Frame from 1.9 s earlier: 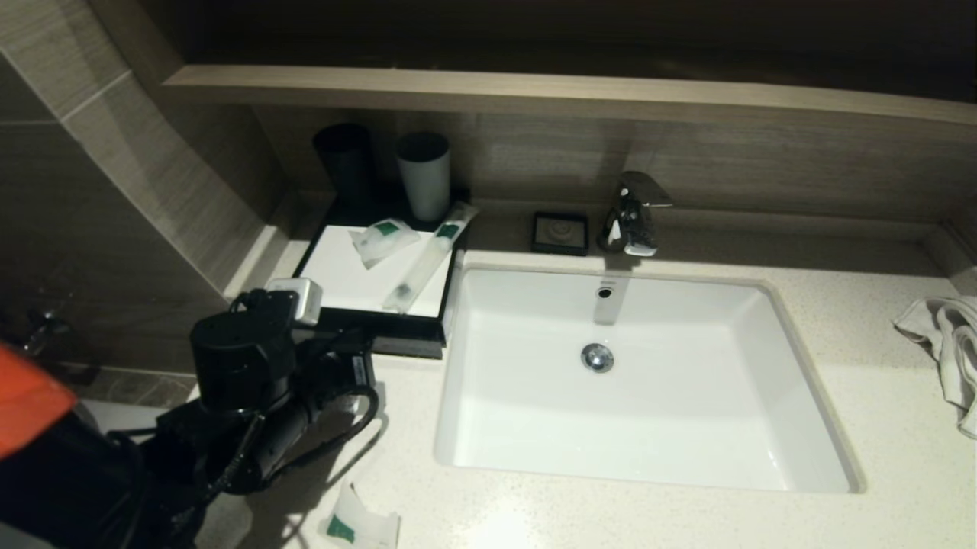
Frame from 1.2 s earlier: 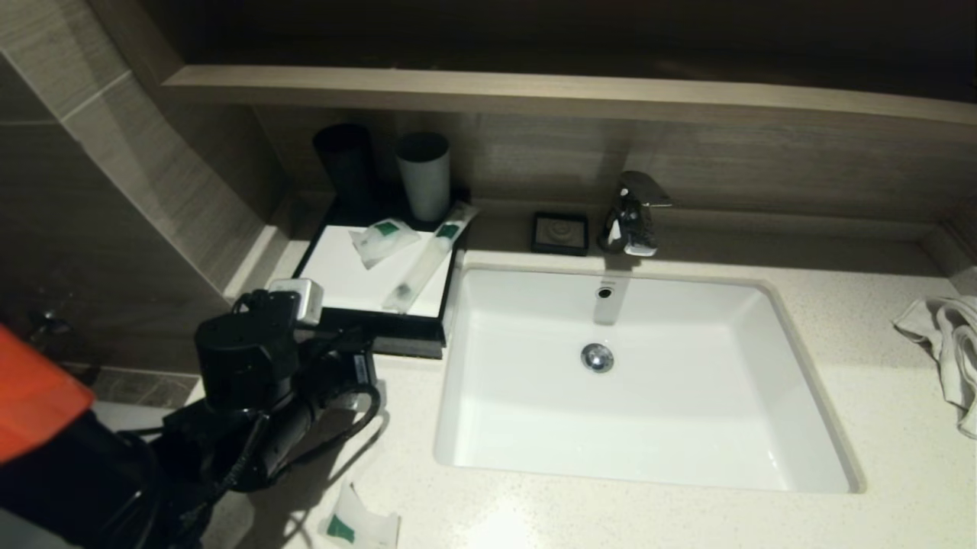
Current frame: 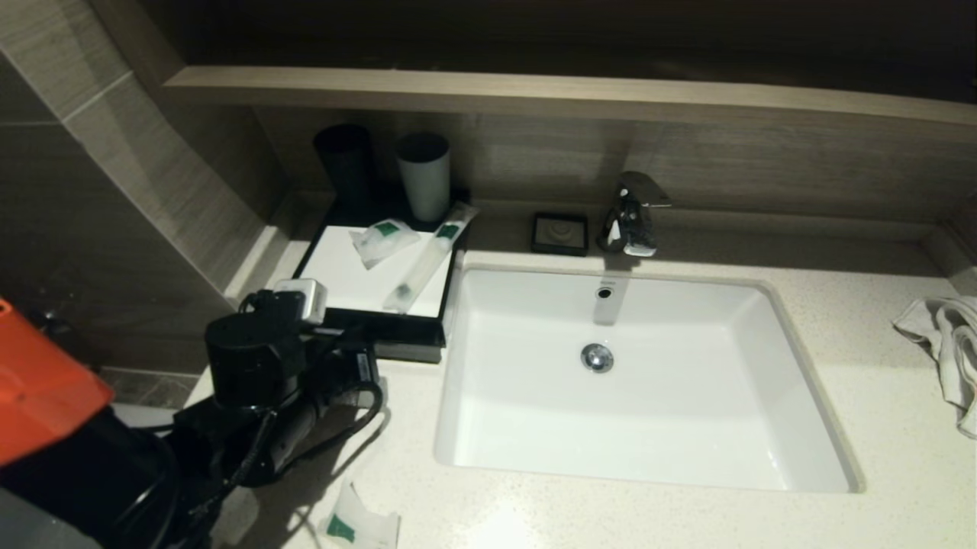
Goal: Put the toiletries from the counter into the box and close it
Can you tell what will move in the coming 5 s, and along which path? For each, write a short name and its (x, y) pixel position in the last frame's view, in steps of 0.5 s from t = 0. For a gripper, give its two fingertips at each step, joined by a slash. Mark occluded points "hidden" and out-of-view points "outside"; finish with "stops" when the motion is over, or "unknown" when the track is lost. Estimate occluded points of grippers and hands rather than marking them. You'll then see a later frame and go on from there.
black box drawer: (374, 294) (372, 301) (369, 308) (365, 321) (360, 335) (356, 347) (351, 363) (345, 379) (342, 387) stops
wrapped comb packet: hidden hidden (350, 307) (345, 319) (340, 334) (338, 345) (333, 362) (328, 377) (325, 386) stops
robot's left gripper: (356, 337)/(358, 337) (357, 337)/(359, 337) (354, 342)/(356, 342) (347, 356)/(348, 356) (339, 369)/(341, 370) (330, 390)/(332, 390) (324, 414)/(326, 415) (318, 433)/(320, 434) (310, 441)/(312, 441) (307, 414)/(309, 414) (311, 347)/(313, 348)

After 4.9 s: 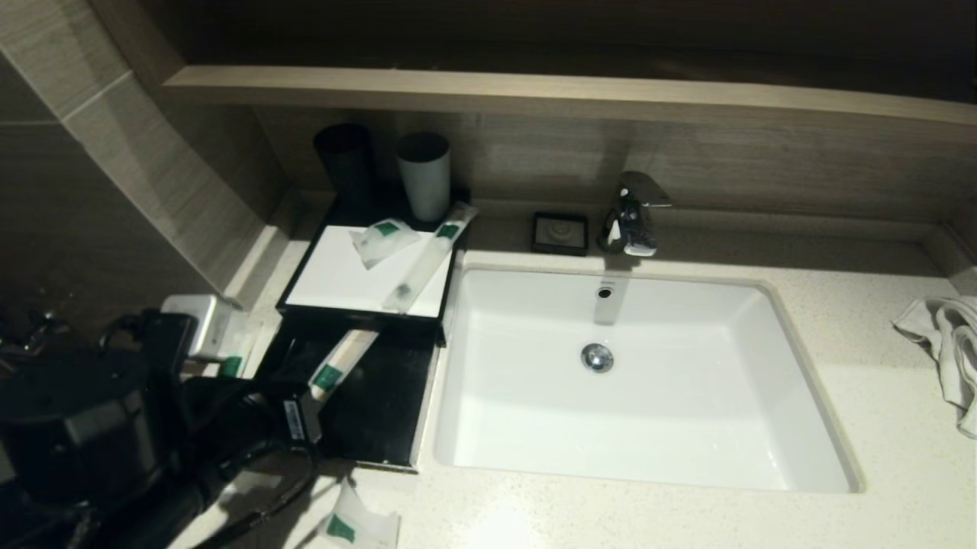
robot's left gripper: (309, 357)/(311, 357) (346, 307)/(348, 308) (372, 278)/(374, 278) (381, 278)/(383, 278) (385, 279)/(387, 279) (372, 273)/(409, 285) (373, 272)/(429, 295) (372, 270)/(435, 298) (372, 272)/(437, 303) stops

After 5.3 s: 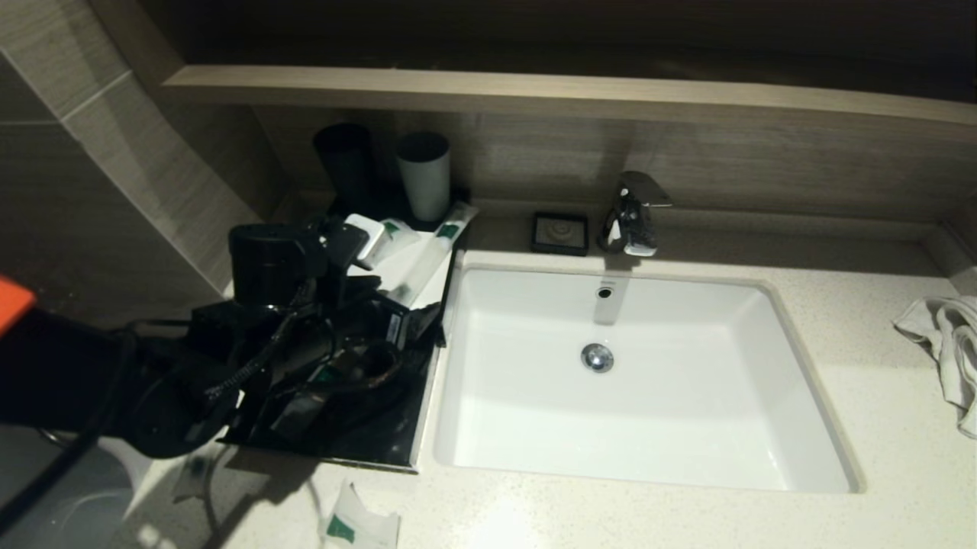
wrapped toothbrush packet: (429, 258) (432, 257) (429, 253) (403, 240) (336, 265) (247, 333) (221, 390) (217, 422) (249, 408) (280, 393) (297, 384)
robot's left gripper: (376, 278)/(436, 306) (402, 291)/(407, 293) (399, 282)/(401, 283) (365, 267)/(367, 268) (288, 302)/(290, 303) (177, 383)/(180, 384) (116, 480)/(118, 481) (123, 502)/(126, 503) (180, 469)/(182, 469) (231, 433)/(234, 434) (262, 418)/(264, 418)

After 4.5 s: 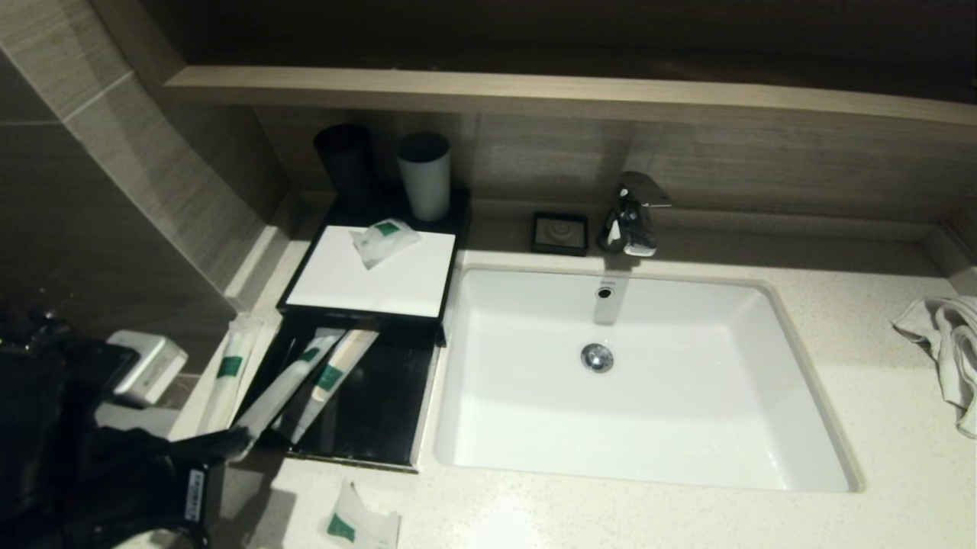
wrapped toothbrush packet: (282, 392) (298, 384) (306, 378) stops
robot's left gripper: (234, 432)/(236, 433) (263, 418)/(265, 418) (271, 410)/(273, 411) (277, 407)/(279, 407) (266, 399)/(302, 407) (237, 371)/(308, 385) (219, 345)/(270, 353) (233, 381)/(235, 381) (250, 415)/(252, 416) (264, 425)/(267, 425) (292, 461)/(295, 462)

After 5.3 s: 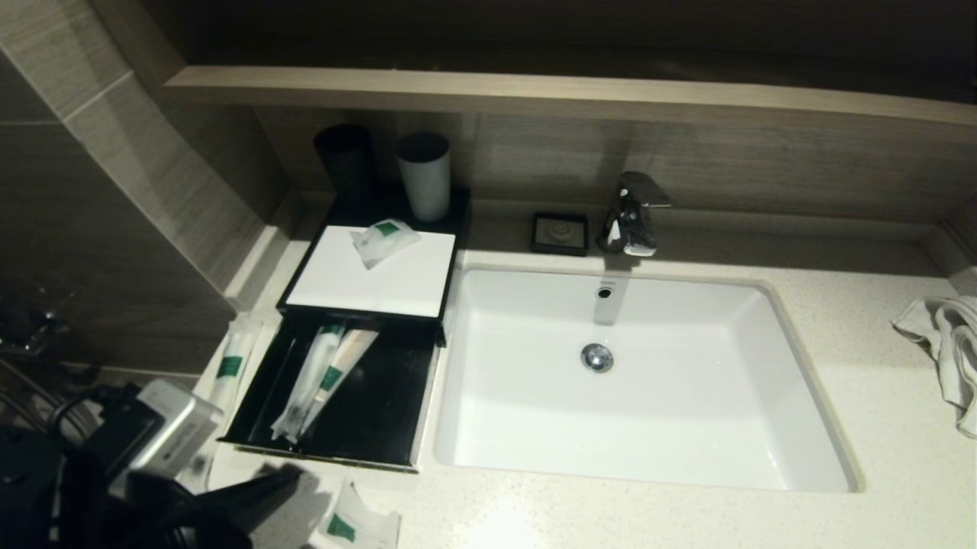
robot's left gripper: (290, 474)/(292, 475) (222, 435)/(224, 436) (158, 431)/(161, 431) (144, 452)/(147, 452) (170, 457)/(172, 457) (156, 455)/(194, 452) (142, 453)/(217, 449) (142, 451)/(229, 448) (139, 454)/(231, 451) (128, 455)/(224, 449) (131, 456)/(226, 450)

